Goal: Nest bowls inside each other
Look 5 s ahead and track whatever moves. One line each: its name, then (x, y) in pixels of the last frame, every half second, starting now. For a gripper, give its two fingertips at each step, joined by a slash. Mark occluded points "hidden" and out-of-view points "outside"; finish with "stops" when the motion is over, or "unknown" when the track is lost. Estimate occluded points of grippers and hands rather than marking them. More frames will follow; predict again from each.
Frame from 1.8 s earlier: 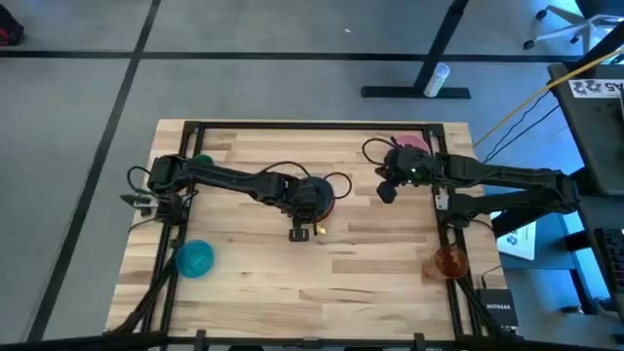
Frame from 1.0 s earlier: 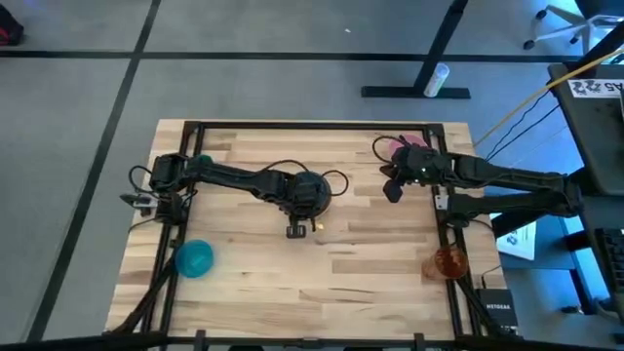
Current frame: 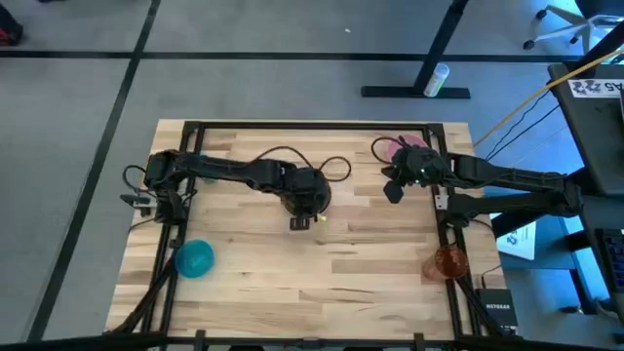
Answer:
pink bowl: (409, 154) (409, 154) (409, 154) (409, 154) (409, 154) (409, 154) (409, 154) (408, 154) (399, 154) (380, 155) (361, 157)
left gripper: (306, 195)/(293, 195) (301, 189)/(292, 191) (300, 180)/(296, 183) (292, 179)/(290, 182) (284, 178)/(283, 181) (283, 175)/(282, 177) (281, 175)/(280, 178) (281, 177)/(280, 180) (280, 176)/(279, 179) (280, 174)/(279, 177) (279, 172)/(278, 175)
right gripper: (381, 170)/(382, 173) (390, 166)/(391, 169) (399, 165)/(400, 168) (395, 161)/(397, 165) (393, 159)/(396, 165) (396, 159)/(403, 169) (399, 161)/(406, 171) (401, 163)/(406, 170) (396, 166)/(399, 169) (381, 168)/(383, 172) (365, 171)/(368, 174)

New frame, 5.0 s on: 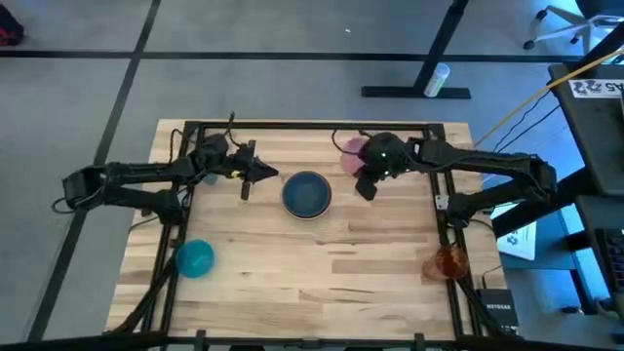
dark blue bowl: (306, 194) (306, 194) (306, 194) (306, 194) (314, 191) (319, 188) (323, 183) stops
red bowl with pale rim: (306, 196) (306, 196) (306, 196) (306, 196) (314, 193) (319, 190) (323, 185) stops
pink bowl: (361, 157) (346, 165) (331, 173) (317, 180) (319, 185) (321, 188) (325, 182) stops
left gripper: (279, 172)/(278, 175) (276, 166)/(275, 169) (273, 161)/(272, 164) (270, 156)/(269, 159) (270, 157)/(269, 160) (270, 158)/(269, 161) (270, 160)/(269, 163) (270, 161)/(269, 164) (269, 158)/(268, 161) (269, 156)/(268, 159) (271, 161)/(270, 164)
right gripper: (365, 171)/(368, 174) (351, 177)/(354, 180) (338, 184)/(341, 187) (325, 190)/(328, 193) (327, 194)/(330, 197) (329, 195)/(331, 198) (330, 191)/(333, 194) (328, 189)/(335, 194) (326, 185)/(334, 191) (324, 182)/(332, 188) (326, 181)/(330, 187)

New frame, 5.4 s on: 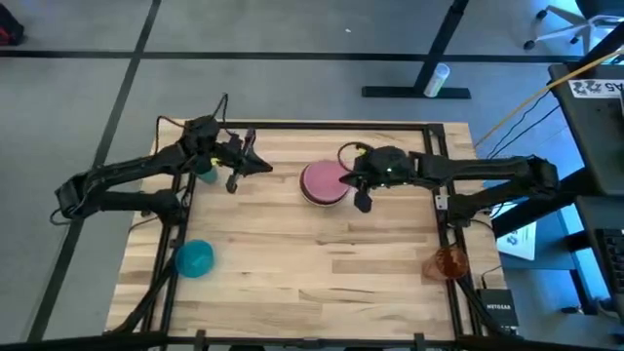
left gripper: (273, 168)/(272, 171) (270, 178)/(268, 181) (270, 180)/(268, 183) (263, 191)/(261, 194) (225, 211)/(221, 212) (206, 233)/(196, 231) (207, 244)/(193, 241) (208, 246)/(196, 244) (210, 249)/(200, 247) stops
right gripper: (339, 177)/(341, 182) (345, 179)/(346, 182) (349, 180)/(350, 183) (364, 179)/(364, 182) stops

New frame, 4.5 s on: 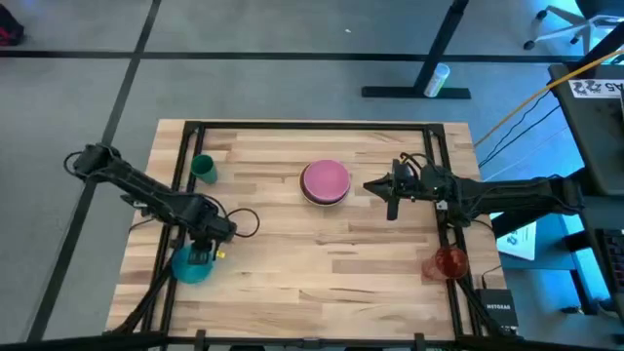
translucent teal bowl: (192, 264) (195, 262) (197, 259) (208, 248) (226, 236) (242, 229) (246, 227) (246, 228) (255, 218) (266, 205) (277, 193)
left gripper: (212, 252)/(203, 250) (210, 250)/(204, 248) (208, 249)/(204, 247) (219, 238)/(216, 236) (235, 226)/(232, 224) (248, 217)/(244, 216) (254, 212)/(242, 211) (252, 214)/(244, 213) (257, 203)/(252, 203) (266, 189)/(261, 190) (274, 175)/(270, 176)

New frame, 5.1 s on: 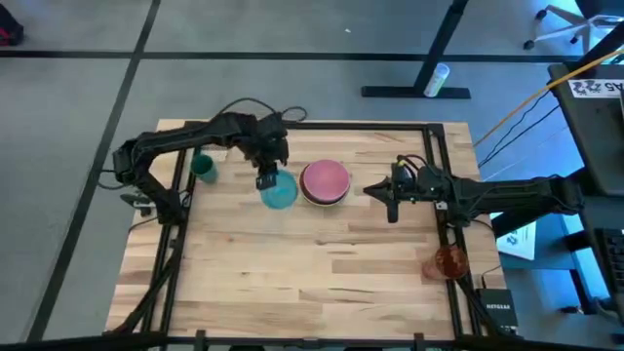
translucent teal bowl: (279, 190) (297, 176) (304, 171) (317, 170) (317, 178) (320, 179) stops
left gripper: (276, 173)/(272, 174) (292, 160)/(288, 161) (298, 155)/(294, 156) (310, 154)/(306, 155) (310, 162)/(307, 163) (314, 163)/(310, 164) (315, 164)/(312, 165) (316, 165)/(311, 166) (320, 165)/(309, 165) (315, 164)/(301, 164) (299, 159)/(285, 160)

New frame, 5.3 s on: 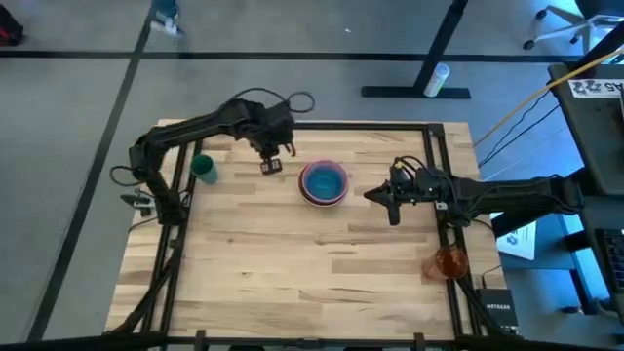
translucent orange cup: (446, 263) (446, 263) (446, 263) (446, 263) (446, 263) (446, 263) hidden hidden hidden (406, 244) (391, 235)
left gripper: (289, 153)/(276, 157) (263, 159)/(251, 165) (238, 166)/(226, 172) (217, 171)/(207, 178) stops
right gripper: (364, 193)/(364, 196) (374, 197)/(375, 200) (385, 200)/(387, 204) (399, 211)/(401, 214) (427, 234)/(435, 239) (434, 249)/(445, 256) (431, 248)/(439, 255) (428, 248)/(434, 253) (425, 248)/(429, 252) (407, 236)/(411, 239) (392, 226)/(396, 230)

